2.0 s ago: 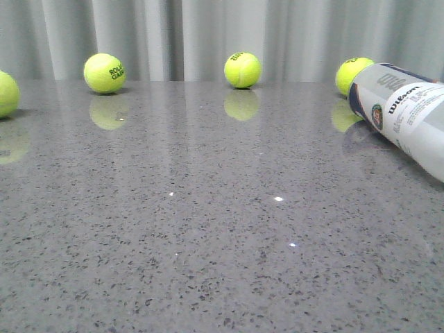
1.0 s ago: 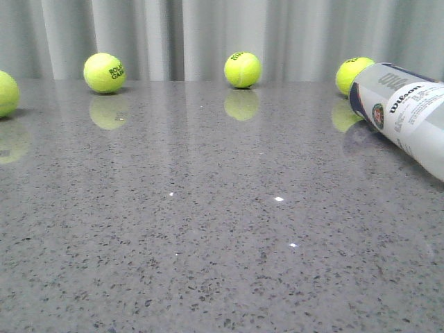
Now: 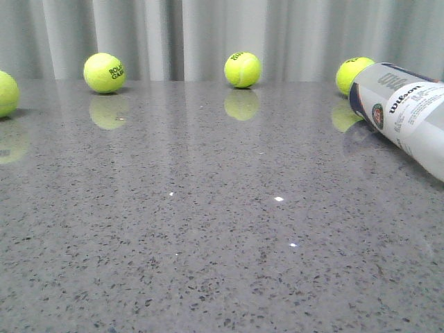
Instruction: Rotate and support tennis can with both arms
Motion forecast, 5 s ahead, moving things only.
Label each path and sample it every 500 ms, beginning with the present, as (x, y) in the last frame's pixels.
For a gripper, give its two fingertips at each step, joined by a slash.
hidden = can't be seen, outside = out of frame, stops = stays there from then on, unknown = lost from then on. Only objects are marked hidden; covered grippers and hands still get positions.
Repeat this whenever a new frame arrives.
white Wilson tennis can: (415, 118) (415, 118) (415, 118) (412, 117) (323, 87) (257, 109) (247, 117) stops
robot's right gripper: outside outside (404, 85)/outside (396, 100)/outside (295, 72)/(327, 73) (252, 111)/(253, 94) (249, 120)/(249, 102) (250, 122)/(250, 101) (268, 34)/(269, 32) outside outside

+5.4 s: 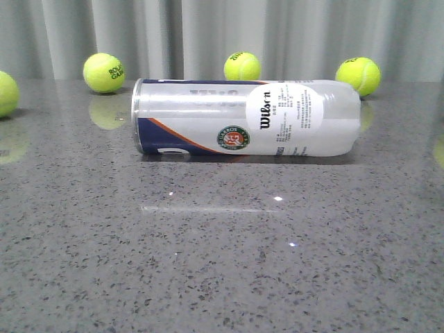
white Wilson tennis can: (246, 117) (246, 117) (246, 117) (246, 117) (246, 117) (246, 117) (246, 117) (248, 110) (250, 99) (231, 80) (197, 55)
robot's left gripper: outside outside outside outside outside (35, 80)/(64, 34) (102, 91)/(124, 43) (157, 103)/(176, 63) (174, 68)/(177, 60) outside outside

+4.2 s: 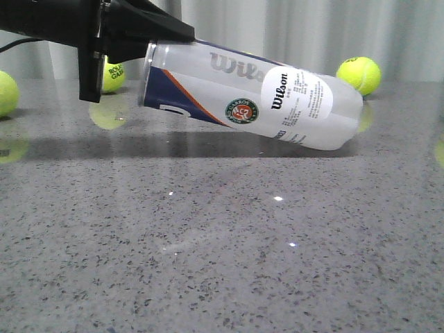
white Wilson tennis can: (251, 95) (217, 70) (184, 46) (150, 21) (157, 34) (164, 47) (176, 48) (187, 46) stops
robot's left gripper: (178, 52)/(179, 49) outside outside outside outside outside outside outside outside outside outside

